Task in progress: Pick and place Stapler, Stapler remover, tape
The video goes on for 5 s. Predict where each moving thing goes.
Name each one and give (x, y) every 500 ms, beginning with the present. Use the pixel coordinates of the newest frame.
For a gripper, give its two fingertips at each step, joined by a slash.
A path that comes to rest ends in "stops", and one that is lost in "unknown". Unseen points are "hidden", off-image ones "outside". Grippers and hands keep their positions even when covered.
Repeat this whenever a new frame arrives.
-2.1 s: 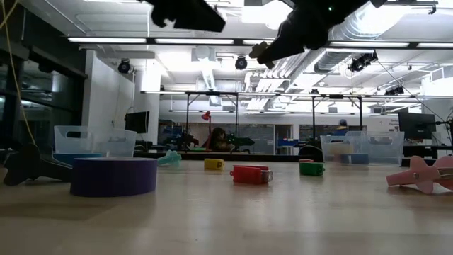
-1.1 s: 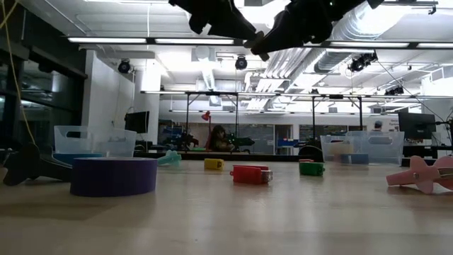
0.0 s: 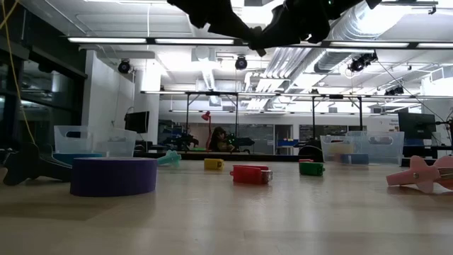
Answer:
dark olive staple remover: (256, 40) (219, 50) (181, 60) (151, 67) hidden hidden hidden hidden hidden hidden hidden
robot's left gripper: (252, 36)/(253, 38) (253, 36)/(254, 36) (238, 48)/(237, 49) (117, 63)/(108, 56) outside outside outside outside outside outside outside
robot's right gripper: (250, 46)/(249, 46) (251, 48)/(249, 47) (269, 74)/(268, 74) (288, 89)/(285, 90) stops

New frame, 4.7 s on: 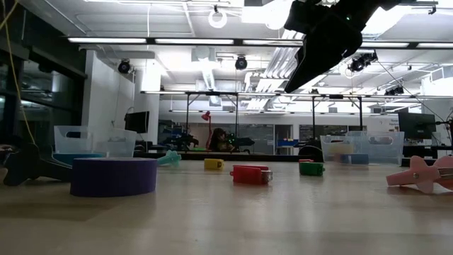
pink staple remover: (424, 175) (424, 175) (424, 175) (424, 175) (424, 175) (424, 175) (424, 175) (418, 166) (409, 151) (374, 125) (254, 63)
robot's left gripper: outside outside outside (20, 74)/outside (27, 72)/outside (28, 70)/outside (16, 72)/outside (16, 72)/outside (16, 71)/outside (82, 54)/(30, 23) (196, 41)/(185, 21)
robot's right gripper: (289, 90)/(286, 91) (288, 85)/(284, 89) (268, 61)/(264, 67) (330, 95)/(332, 107) (340, 100)/(353, 111) (399, 140)/(425, 151) (412, 173)/outside (432, 190)/outside outside (368, 127)/(373, 137) (238, 57)/(240, 65)

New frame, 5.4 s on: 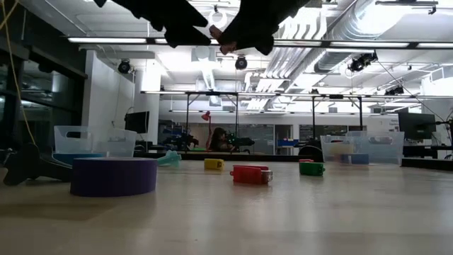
pink staple remover: (224, 40) (221, 36) (218, 34) (220, 37) (220, 37) (220, 38) (219, 39) (219, 39) (218, 39) (218, 41) (217, 46)
robot's left gripper: (210, 42)/(206, 25) (212, 41)/(212, 24) (213, 38)/(213, 25) (213, 35)/(213, 28) (213, 34)/(213, 28) (214, 34)/(214, 26) (214, 31)/(214, 25) (212, 37)/(212, 29) (213, 35)/(212, 26) (212, 33)/(212, 28) (211, 37)/(210, 33)
robot's right gripper: (220, 43)/(221, 48) (215, 40)/(216, 44) (211, 35)/(212, 39) (213, 38)/(213, 42) (214, 38)/(214, 42) (214, 38)/(214, 43) (213, 40)/(213, 44) (213, 40)/(213, 44) (213, 40)/(213, 44) (213, 41)/(213, 45) (216, 42)/(216, 50)

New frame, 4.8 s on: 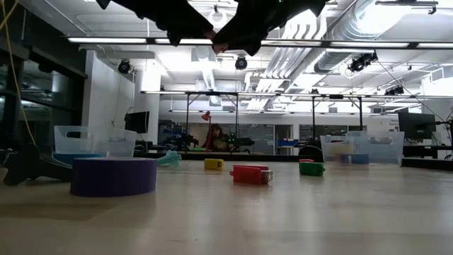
pink staple remover: (218, 42) (215, 52) (152, 72) hidden hidden hidden hidden hidden hidden hidden hidden
robot's left gripper: (211, 35)/(211, 31) (207, 44)/(207, 40) (166, 67)/(163, 60) (26, 28)/(12, 8) outside outside outside outside outside (86, 77)/(80, 66) (94, 76)/(84, 68)
robot's right gripper: (213, 40)/(213, 46) (223, 51)/(223, 61) (241, 69)/(241, 77) (246, 75)/(245, 82) (244, 74)/(244, 81) (244, 74)/(244, 81) (244, 74)/(245, 81) (244, 75)/(245, 82) (246, 78)/(249, 86) (291, 127)/(302, 129) (327, 153)/(317, 148)

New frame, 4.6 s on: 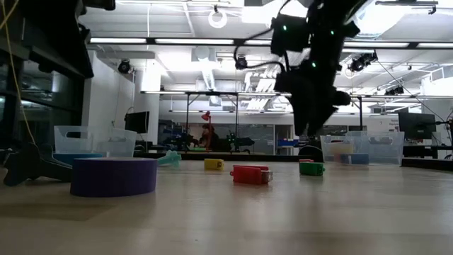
red mini stapler: (306, 164) (306, 164) (306, 164) (306, 164) (306, 164) (306, 164) (308, 164) (309, 164) (288, 136) (235, 69) (213, 24)
robot's left gripper: (91, 77)/(86, 67) (94, 76)/(84, 68) (94, 76)/(85, 68) (94, 77)/(85, 68) (93, 77)/(85, 68) (93, 77)/(85, 69) (91, 77)/(83, 68) (91, 78)/(82, 68) (124, 62)/(119, 56) (159, 27)/(157, 27) (195, 15)/(196, 15)
robot's right gripper: (298, 135)/(309, 136) (331, 156)/(317, 151) (320, 158)/(303, 153) (318, 164)/(301, 159) (316, 170)/(299, 165) (322, 171)/(309, 167) (322, 171)/(313, 169) (321, 170)/(317, 169) (294, 145)/(291, 144) (232, 63)/(231, 63) (220, 32)/(219, 32)

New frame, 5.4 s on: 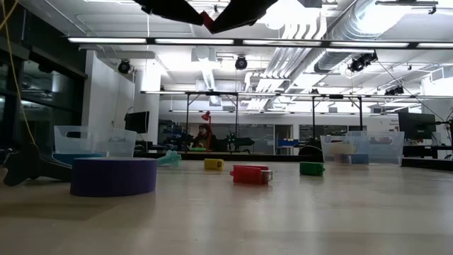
red mini stapler: (208, 22) (204, 24) (200, 25) (200, 25) (181, 47) (161, 69) (142, 91) (113, 110) (103, 130) (98, 142) (98, 142)
robot's left gripper: (202, 21)/(203, 21) (202, 22)/(202, 21) (201, 23)/(200, 23) (201, 23)/(201, 23) (201, 24)/(200, 24) (191, 39)/(191, 40) (144, 87)/(145, 89) (111, 104)/(113, 106) (102, 130)/(104, 131) (99, 140)/(103, 140) (98, 140)/(102, 140)
robot's right gripper: (212, 31)/(212, 31) (200, 32)/(201, 33) (200, 32)/(201, 33) (200, 32)/(201, 33) (201, 33)/(201, 33) (220, 47)/(220, 48) (237, 66)/(240, 68) (240, 71)/(243, 73) (240, 73)/(243, 75) stops

